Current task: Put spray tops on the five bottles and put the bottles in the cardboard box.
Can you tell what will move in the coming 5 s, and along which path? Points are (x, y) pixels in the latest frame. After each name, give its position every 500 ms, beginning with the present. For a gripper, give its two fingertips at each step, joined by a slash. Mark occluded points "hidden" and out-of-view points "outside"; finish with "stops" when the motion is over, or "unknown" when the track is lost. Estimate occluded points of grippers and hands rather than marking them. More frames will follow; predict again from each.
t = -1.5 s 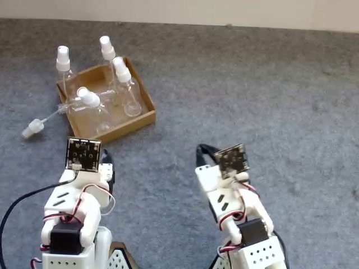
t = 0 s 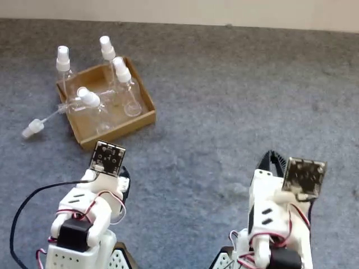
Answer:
left gripper: (123, 166)/(119, 165) (122, 176)/(118, 175) (122, 185)/(118, 184) (121, 192)/(117, 191) (119, 192)/(115, 191) (117, 191)/(113, 190) (115, 190)/(111, 190) (111, 189)/(107, 188) stops
right gripper: (269, 152)/(272, 151) (263, 167)/(267, 167) (258, 182)/(262, 183) (254, 194)/(258, 195) (252, 194)/(256, 194) (250, 193)/(254, 193) stops

